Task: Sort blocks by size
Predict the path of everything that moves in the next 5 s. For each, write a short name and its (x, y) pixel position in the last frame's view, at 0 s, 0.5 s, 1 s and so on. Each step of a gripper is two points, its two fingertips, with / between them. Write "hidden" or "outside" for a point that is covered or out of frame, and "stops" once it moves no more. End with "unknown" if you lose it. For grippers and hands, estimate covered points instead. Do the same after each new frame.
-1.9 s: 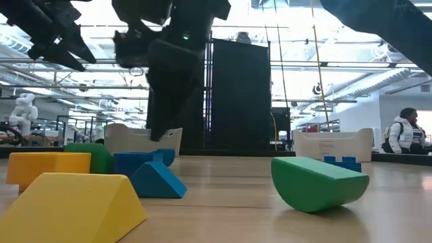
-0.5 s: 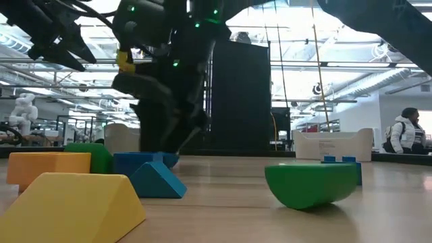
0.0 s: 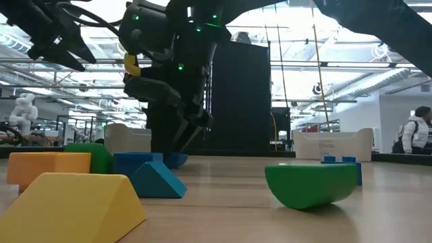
blue half-cylinder block: (171, 160) (139, 115) (149, 104) hidden hidden hidden hidden hidden hidden hidden hidden
blue wooden block: hidden hidden hidden hidden hidden hidden (116, 158) (137, 130) hidden hidden hidden
robot's right gripper: (157, 173)/(166, 172) (131, 118)/(139, 121) (142, 99)/(153, 106) (113, 71)/(127, 94) (70, 131)/(100, 138) (55, 175)/(96, 175) (97, 193)/(110, 191) (122, 151)/(131, 150) (138, 96)/(145, 99) (144, 92)/(159, 102) (150, 88)/(158, 106)

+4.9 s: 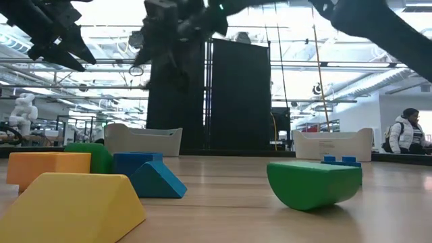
blue studded brick: (138, 167) (138, 167) (138, 167) (169, 169) (183, 169) (189, 169) (189, 169) (189, 169) (181, 169) (164, 134) (147, 99)
blue triangular block: (155, 181) (155, 181) (155, 181) (154, 191) stops
yellow triangular block: (70, 212) (70, 212) (70, 212) (64, 215) stops
robot's right gripper: (135, 70)/(145, 91) (149, 113)/(157, 124) (109, 124)/(131, 135) (109, 179)/(140, 179) (132, 209)/(158, 205) (142, 125)/(154, 131) (176, 118)/(188, 128) (168, 179)/(185, 171) (179, 201)/(185, 194) (166, 169)/(172, 166) (145, 99)/(152, 102)

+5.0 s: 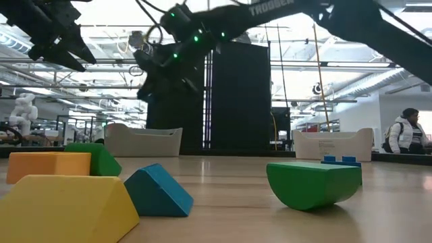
orange studded brick: (49, 171) (49, 171) (49, 171) (49, 171) (208, 169) (250, 189) (250, 189) (246, 183) (239, 182) (222, 178) (171, 128)
green half-cylinder block: (91, 161) (91, 161) (91, 161) (91, 161) (119, 166) (136, 166) stops
green half-cylinder block: (313, 185) (313, 185) (313, 185) (313, 185) (327, 182) (347, 184) stops
blue triangular block: (155, 193) (155, 193) (155, 193) (155, 193) (290, 214) (356, 221) stops
robot's right gripper: (145, 99)/(152, 102) (153, 93)/(167, 102) (123, 66)/(134, 90) outside/(31, 76) outside/(43, 199) (82, 115)/(118, 129) (200, 45)/(203, 92) (246, 169)/(222, 153) (241, 223)/(220, 186) (216, 229)/(212, 208) (154, 136)/(160, 134)

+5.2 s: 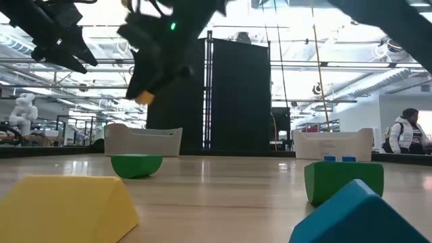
orange studded brick: (143, 97) (162, 96) (157, 119) hidden hidden hidden hidden hidden hidden hidden hidden
blue studded brick: (341, 171) (341, 171) (341, 171) (341, 171) (341, 171) (341, 171) (341, 171) (306, 157) (263, 139) (229, 125) hidden
robot's right gripper: (134, 102)/(141, 104) (158, 94)/(164, 98) (154, 87)/(168, 97) (210, 83)/(216, 90) (286, 60)/(292, 74) (325, 112)/(326, 123) (341, 162)/(335, 162) (341, 197)/(338, 192) (314, 191)/(314, 191) (187, 99)/(194, 105) (145, 83)/(152, 88)

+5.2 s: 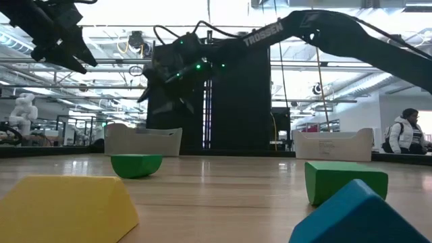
green half-cylinder block: (136, 166) (136, 166) (136, 166) (139, 164) (143, 163) (131, 132) hidden hidden hidden hidden hidden
robot's right gripper: (142, 100)/(154, 112) (150, 19)/(160, 40) (95, 57)/(125, 80) (108, 167)/(143, 164) (129, 174)/(147, 172) (118, 143)/(128, 145) (141, 99)/(147, 103) (138, 89)/(153, 104) outside/(185, 23) (339, 2)/(305, 47) (400, 161)/(337, 149)

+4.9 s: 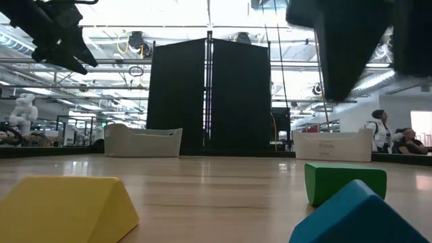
green half-cylinder block: (346, 184) (333, 181) (286, 179) (193, 137) (158, 89) hidden hidden hidden hidden hidden hidden
robot's right gripper: (402, 114)/(336, 122) outside/(331, 207) (285, 225)/(274, 208) (172, 142)/(179, 142) (144, 83)/(153, 89) (148, 100)/(160, 110) (162, 24)/(171, 43) outside (310, 20)/(307, 96) outside outside

